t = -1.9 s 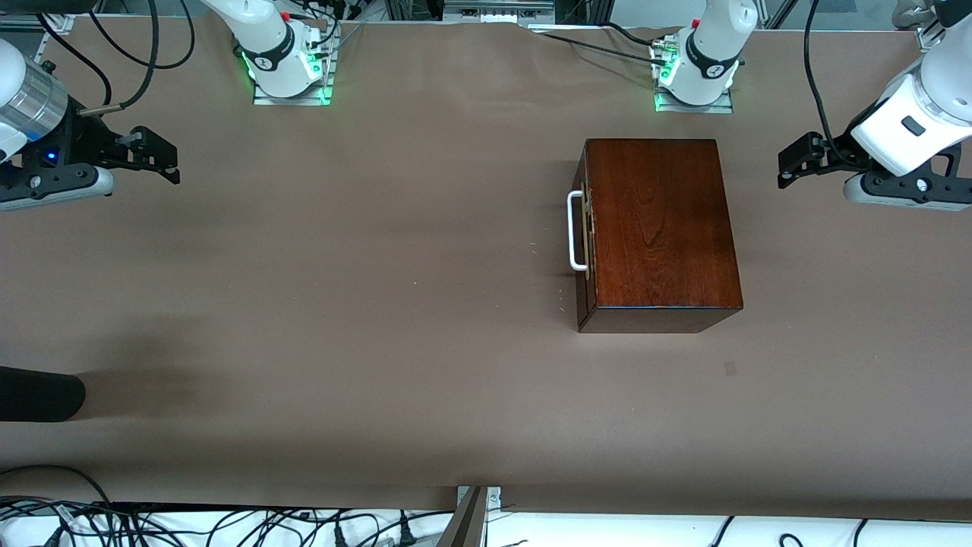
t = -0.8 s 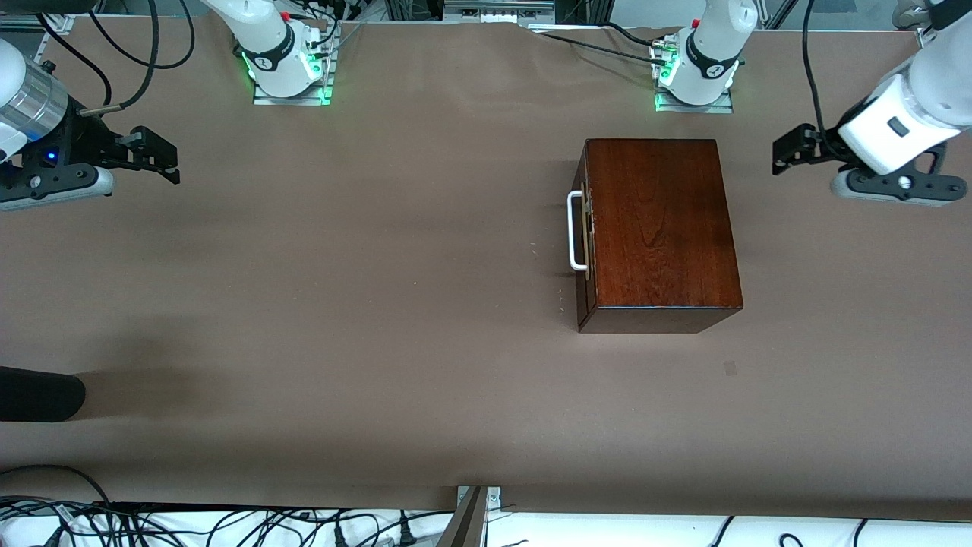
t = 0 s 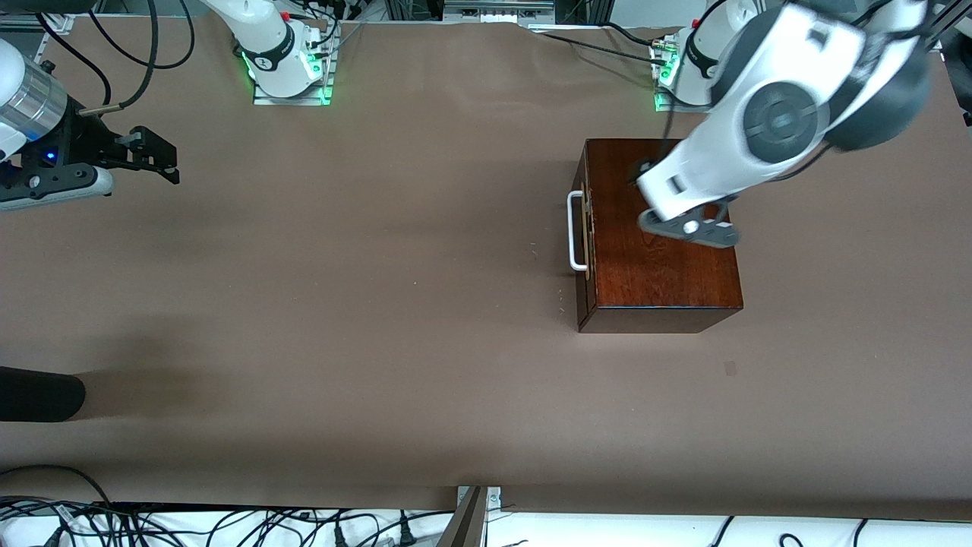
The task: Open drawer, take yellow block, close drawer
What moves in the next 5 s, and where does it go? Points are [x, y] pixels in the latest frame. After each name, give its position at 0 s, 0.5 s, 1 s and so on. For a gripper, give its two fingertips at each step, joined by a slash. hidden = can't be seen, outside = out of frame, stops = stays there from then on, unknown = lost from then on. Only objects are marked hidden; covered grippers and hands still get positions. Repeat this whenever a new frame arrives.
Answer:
wooden drawer with white handle: [647, 232] [647, 232] [647, 232] [647, 232] [647, 232] [643, 232] [629, 232] [615, 232] [608, 232] stops
robot's left gripper: [643, 182]/[696, 194] [549, 203]/[599, 207] [528, 216]/[573, 215] [536, 227]/[577, 226] [539, 232]/[580, 230] [533, 238]/[574, 236] [508, 238]/[550, 237] [495, 237]/[537, 236] [490, 236]/[532, 235] [484, 231]/[527, 228] [506, 203]/[553, 200]
robot's right gripper: [112, 190]/[174, 179] [112, 190]/[174, 179] [112, 189]/[174, 179] [112, 190]/[174, 179] [106, 185]/[170, 174] [106, 185]/[170, 174] [111, 179]/[175, 168] [86, 150]/[155, 141] [95, 149]/[164, 139] [98, 148]/[166, 138] [118, 146]/[187, 133]

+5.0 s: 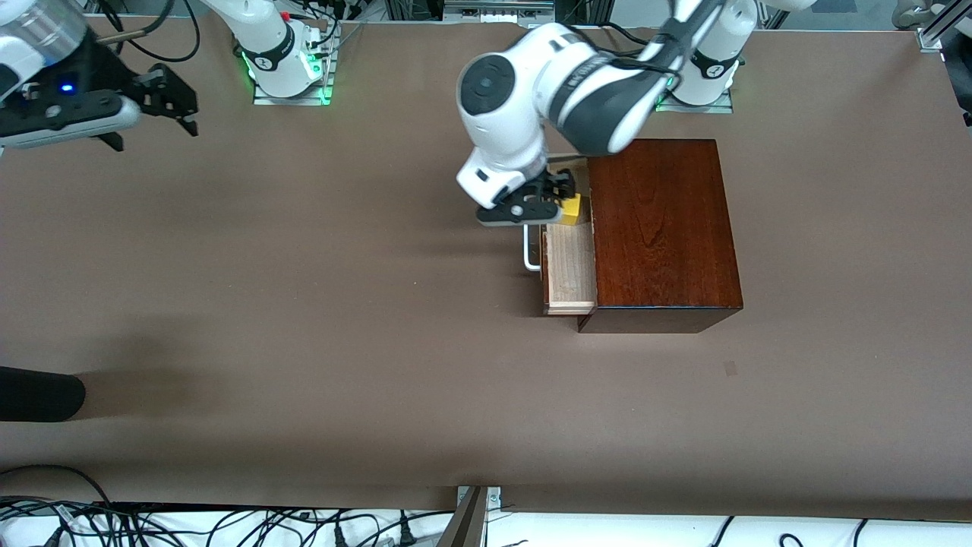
yellow block: [566, 207] [566, 207] [566, 207] [566, 207] [566, 207] [566, 207] [566, 207] [566, 207] [566, 207] [570, 195] [551, 179]
robot's left gripper: [511, 204]/[559, 201] [605, 217]/[663, 211] [718, 222]/[779, 217] [800, 218]/[862, 219] [835, 198]/[897, 200] [835, 182]/[896, 185] [832, 178]/[894, 182] [825, 176]/[887, 181] stops
robot's right gripper: [123, 145]/[191, 132] [144, 145]/[212, 129] [303, 137]/[354, 105] [458, 167]/[484, 125] [544, 175]/[555, 135] [564, 195]/[571, 158] [564, 208]/[570, 173] [563, 215]/[569, 180] [566, 221]/[571, 189] [566, 215]/[569, 195] [562, 185]/[571, 164]

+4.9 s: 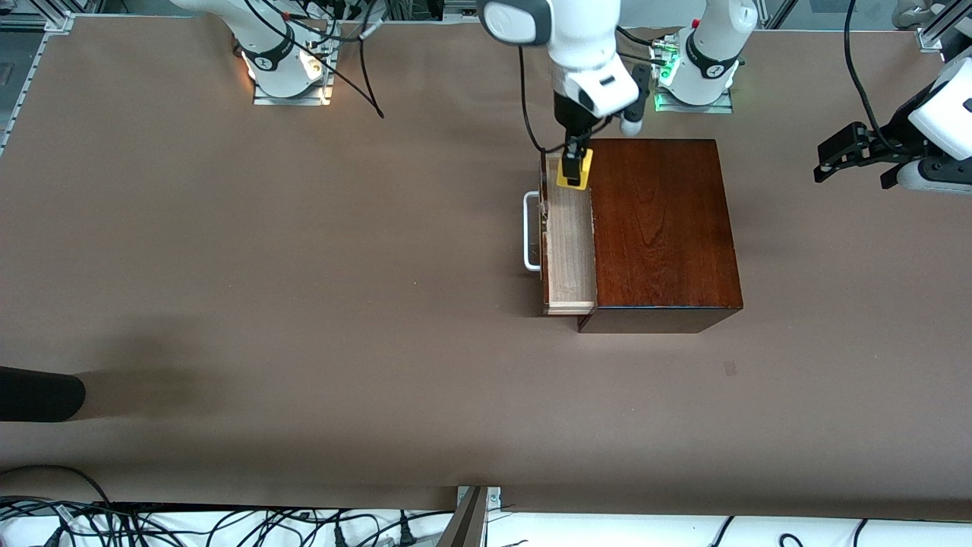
wooden drawer with white handle: [603, 232] [603, 232] [603, 232] [603, 232] [607, 232] [623, 232] [639, 232] [647, 232] stops
yellow block: [574, 170] [470, 208] [397, 230] [324, 252] [271, 267] [275, 266] stops
robot's left gripper: [818, 175]/[881, 181] [779, 163]/[840, 174] [643, 149]/[692, 177] [514, 156]/[540, 197] [496, 188]/[498, 231] [522, 219]/[522, 260] [557, 217]/[559, 259] [564, 215]/[567, 257] [551, 194]/[569, 239] [643, 180]/[682, 222] [764, 191]/[825, 214]
robot's right gripper: [574, 184]/[580, 163] [448, 226]/[471, 206] [286, 279]/[318, 266] [246, 277]/[274, 271] [260, 271]/[284, 269] [268, 271]/[291, 269] [251, 276]/[292, 271] [197, 235]/[248, 225] [138, 191]/[198, 178] stops

